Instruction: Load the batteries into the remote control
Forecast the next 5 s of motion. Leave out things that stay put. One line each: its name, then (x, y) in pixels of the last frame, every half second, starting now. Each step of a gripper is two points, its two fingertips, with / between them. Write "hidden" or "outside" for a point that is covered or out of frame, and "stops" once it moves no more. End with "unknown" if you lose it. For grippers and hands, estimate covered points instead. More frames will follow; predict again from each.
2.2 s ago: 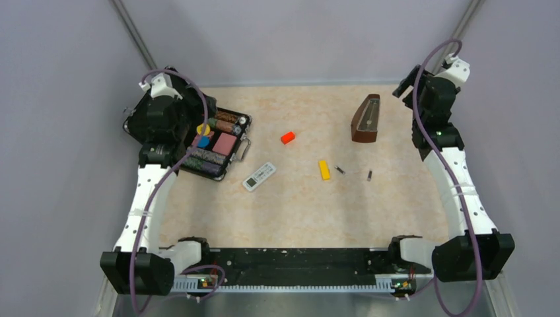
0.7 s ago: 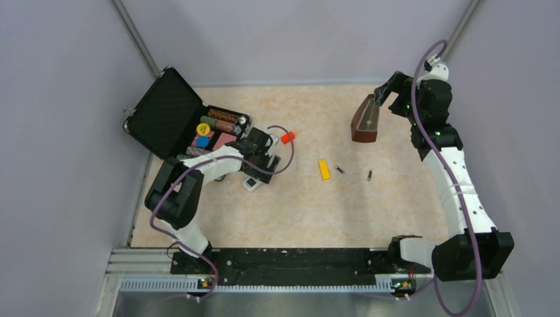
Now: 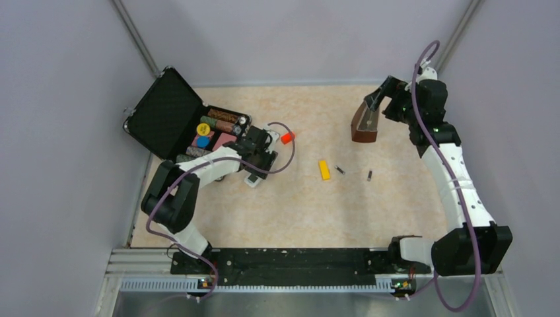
white remote control: (260, 172) (287, 148) (303, 141) (308, 145) (305, 145) (303, 142) (303, 140) (302, 134) (305, 136) (310, 140) (303, 133)
robot's left gripper: (255, 169)/(266, 175) (279, 149)/(290, 155) (295, 140)/(306, 149) (300, 143)/(309, 152) (294, 144)/(305, 158) (293, 140)/(298, 147) (294, 142)/(298, 148) (294, 135)/(298, 138) (310, 150)/(311, 151) (309, 150)/(310, 151) (297, 136)/(298, 135)
robot's right gripper: (366, 97)/(388, 106) (320, 119)/(334, 125) (305, 132)/(318, 138) (306, 139)/(309, 141) (303, 138)/(305, 142) (304, 137)/(306, 142) (304, 128)/(311, 150) (319, 123)/(328, 132) (312, 126)/(317, 121) (311, 131)/(312, 130) (309, 123)/(309, 124)

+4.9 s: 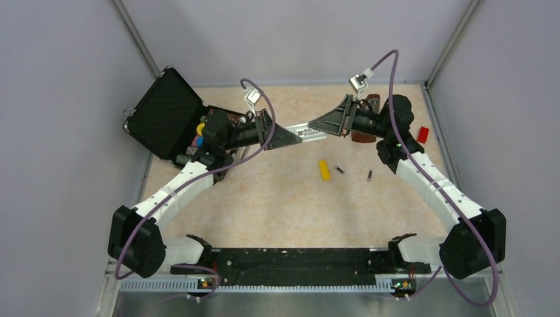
white remote control: (304, 133) (302, 130) (298, 133) (292, 142) (291, 162) (290, 183) (289, 184) stops
white battery cover: (314, 131) (313, 129) (308, 132) (301, 142) (299, 163) (297, 184) stops
robot's left gripper: (300, 138)/(301, 137) (292, 128)/(292, 127) (289, 129)/(291, 128) (283, 139)/(286, 137) (287, 171)/(290, 169) (284, 179)/(287, 177) (283, 181)/(286, 179) stops
robot's right gripper: (309, 123)/(309, 124) (309, 120)/(309, 121) (313, 117)/(318, 125) (313, 134)/(320, 137) (307, 163)/(316, 166) (303, 173)/(309, 176) (298, 179)/(303, 181) (298, 179)/(303, 182) (300, 185)/(303, 186) stops

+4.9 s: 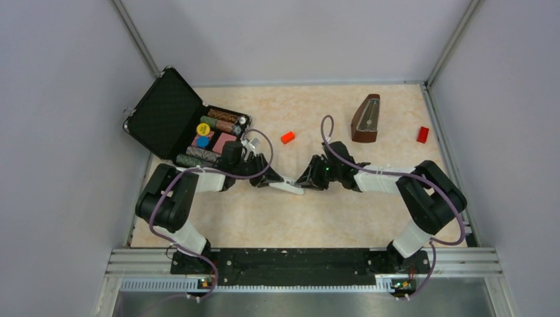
white remote control: (286, 186) (284, 186) (283, 184) (282, 183) (282, 183) (282, 184) (280, 182) (283, 176) (285, 168) (285, 154) (286, 139)
white battery cover: (294, 185) (292, 184) (290, 181) (288, 178) (289, 175) (313, 178) (317, 178) hidden hidden hidden hidden
robot's left gripper: (280, 182)/(283, 180) (279, 183)/(281, 181) (276, 181)/(279, 179) (274, 181)/(277, 179) (275, 182)/(278, 179) (275, 182)/(278, 181) (272, 178)/(276, 179) (280, 166)/(281, 169) (283, 162)/(283, 165) (281, 136)/(285, 142) (289, 116)/(290, 118)
robot's right gripper: (296, 184)/(300, 186) (294, 182)/(297, 185) (292, 179)/(295, 182) (293, 175)/(295, 179) (294, 165)/(296, 168) (297, 152)/(302, 156) (303, 175)/(312, 171) (291, 181)/(297, 168) (290, 185)/(290, 182) (283, 165)/(284, 163) (279, 149)/(280, 147)

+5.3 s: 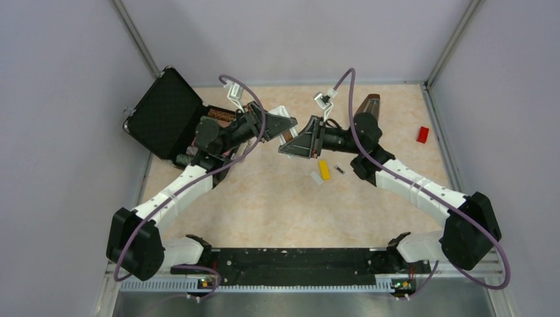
white remote control: (286, 130) (286, 133) (278, 138) (269, 147) (267, 152) (268, 153) (271, 151) stops
small black battery: (340, 170) (340, 170) (340, 170) (340, 170) (340, 170) (333, 164) (321, 152) (309, 141) (298, 142) (288, 148) (279, 152)
robot's left gripper: (295, 118)/(295, 119) (290, 115)/(291, 115) (282, 121)/(285, 121) (270, 130)/(274, 130) (269, 135)/(272, 135) (269, 136)/(272, 136) (270, 136)/(273, 136) (275, 133)/(278, 131) stops
robot's right gripper: (278, 149)/(279, 148) (279, 151)/(279, 150) (292, 146)/(303, 144) (328, 162)/(339, 161) (334, 169)/(342, 167) (335, 169)/(342, 167) (336, 169)/(337, 169) (314, 136)/(315, 136) (282, 134)/(283, 134) (274, 140)/(275, 139) (273, 143)/(274, 142)

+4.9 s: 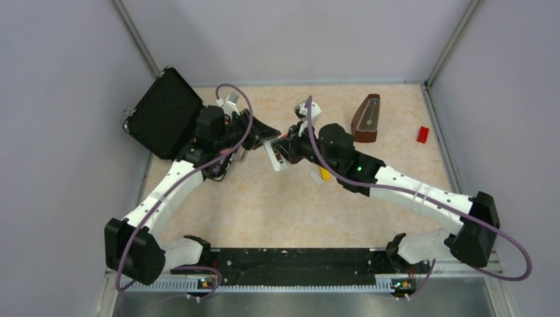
white remote control: (276, 151) (276, 151) (275, 152) (274, 152) (275, 152) (275, 145) (277, 140) stops
small black battery: (279, 152) (279, 154) (278, 155) (278, 156) (278, 155) (280, 149) (281, 143) stops
robot's left gripper: (277, 135)/(279, 132) (277, 135)/(279, 132) (276, 137)/(279, 134) (276, 137)/(278, 135) (276, 136)/(279, 133) (277, 128)/(280, 126) (279, 121)/(281, 119) stops
robot's right gripper: (273, 143)/(273, 142) (275, 144)/(276, 143) (274, 150)/(276, 148) (273, 153)/(277, 150) (273, 153)/(287, 147) (284, 135)/(302, 142) (275, 136)/(282, 153) (277, 129)/(279, 149) (277, 129)/(277, 148) (276, 132)/(276, 151) (276, 134)/(275, 148)

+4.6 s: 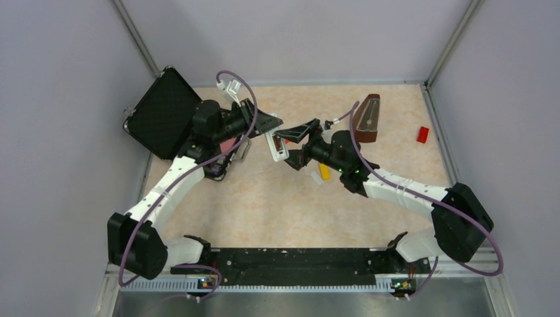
white remote control: (276, 141) (276, 139) (278, 140) (279, 138) (269, 139) (269, 146) (269, 150) (271, 149) (277, 150) (291, 156) (310, 168)
small black battery: (279, 144) (279, 143) (282, 143) (282, 141) (274, 142) (273, 148) (272, 151) (274, 151) (280, 152) (293, 158) (313, 170)
small black battery: hidden hidden hidden hidden (369, 175) (369, 175) (369, 175) (369, 175) (355, 162) (333, 150) (323, 165)
robot's left gripper: (279, 121)/(282, 120) (279, 120)/(281, 118) (280, 122)/(282, 119) (280, 120)/(281, 116) (271, 119)/(272, 117) (270, 129)/(272, 127) (271, 130)/(273, 128) (273, 131)/(275, 129) (277, 131)/(279, 129) (298, 142)/(299, 139) (322, 157)/(323, 154)
robot's right gripper: (276, 132)/(276, 150) (276, 134)/(275, 148) (277, 134)/(277, 143) (284, 132)/(287, 144) (311, 126)/(320, 139) (364, 159)/(378, 166) (369, 170)/(374, 172) (369, 175)/(372, 176) (364, 171)/(364, 171) (329, 150)/(330, 150) (323, 161)/(323, 161)

